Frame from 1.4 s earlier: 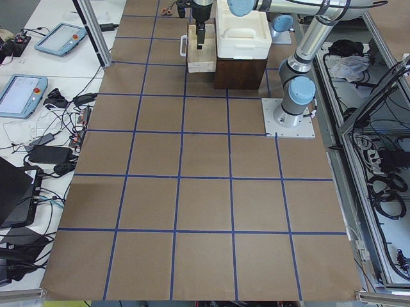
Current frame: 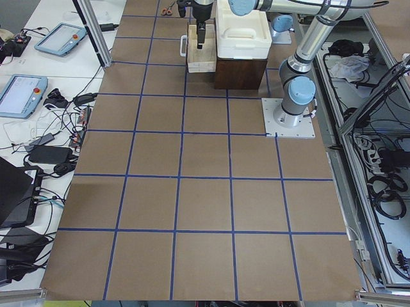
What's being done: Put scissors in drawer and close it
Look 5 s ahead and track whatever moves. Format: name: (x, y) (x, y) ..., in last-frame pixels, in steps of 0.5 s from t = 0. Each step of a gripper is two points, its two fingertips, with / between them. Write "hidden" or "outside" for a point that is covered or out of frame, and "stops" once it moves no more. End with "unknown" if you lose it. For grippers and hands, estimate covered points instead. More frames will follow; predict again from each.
robot's right gripper: outside outside outside outside outside outside outside outside outside outside (176, 4)/(165, 0)

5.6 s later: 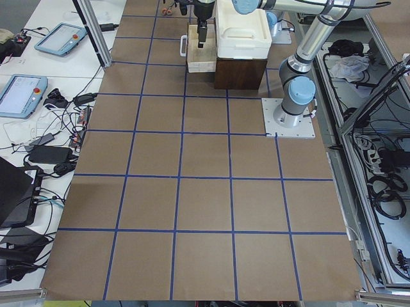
orange-handled scissors: (168, 10) (168, 10) (168, 10) (168, 9) (168, 9) (169, 8) (170, 5) (171, 2) (174, 4) (180, 12) (185, 21)
robot's right gripper: (176, 7)/(165, 3) (176, 8)/(166, 5) (175, 9)/(167, 6) (174, 9)/(168, 7) (173, 8)/(170, 7) (171, 3)/(168, 2) outside outside (178, 1)/(173, 1) (183, 11)/(178, 11) (188, 19)/(183, 19)

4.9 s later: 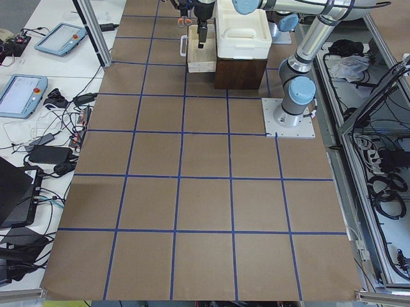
orange-handled scissors: (184, 19) (189, 27) (192, 35) (195, 40) (197, 45) (198, 48) (199, 51) stops
robot's left gripper: (201, 49)/(199, 36) (201, 49)/(199, 36) (201, 49)/(199, 36) (201, 49)/(199, 36) (201, 49)/(199, 36) (201, 49)/(199, 36) (201, 49)/(199, 36) (201, 48)/(199, 35) (200, 49)/(200, 36) (199, 50)/(197, 37) (193, 44)/(191, 32)
robot's right gripper: (187, 18)/(183, 18) (192, 26)/(187, 26) (196, 32)/(191, 32) (199, 38)/(194, 39) (201, 41)/(197, 42) (202, 42)/(198, 43) (204, 43)/(195, 44) (204, 36)/(189, 33) (197, 28)/(188, 21) (189, 11)/(186, 3) outside

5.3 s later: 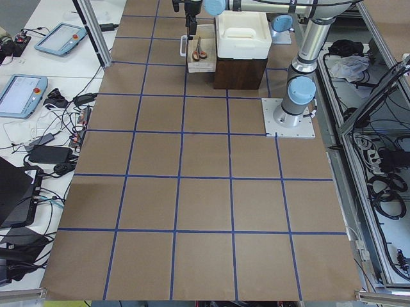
orange-handled scissors: (199, 52) (199, 52) (199, 52) (199, 52) (200, 52) (201, 52) (201, 52) (202, 52) (204, 52) (207, 52) (210, 52)
wooden drawer with white handle: (201, 48) (201, 48) (201, 48) (201, 48) (201, 48) (202, 48) (203, 48) (204, 48) (205, 48) (208, 48) (212, 48)
robot's left gripper: (190, 40)/(187, 28) (180, 38)/(179, 27) (174, 42)/(173, 32) (171, 51)/(171, 41) (174, 57)/(174, 48) (179, 59)/(179, 50) (181, 57)/(182, 48) (182, 56)/(182, 47) (183, 54)/(184, 45) (187, 52)/(187, 44) (190, 52)/(190, 43)

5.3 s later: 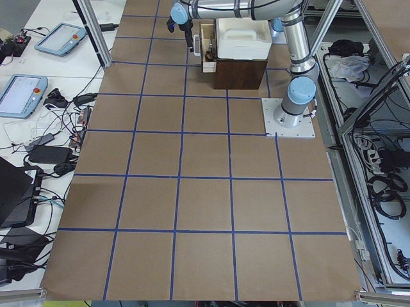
wooden drawer with white handle: (214, 48) (217, 48) (221, 48) (224, 48) stops
robot's left gripper: (193, 52)/(192, 44) (197, 52)/(196, 44) (200, 55)/(199, 47) (202, 55)/(201, 47) (206, 53)/(205, 45) (204, 52)/(203, 44) (192, 49)/(193, 39) (190, 46)/(193, 36) (191, 39)/(193, 28) (192, 40)/(194, 28) (193, 43)/(195, 31)

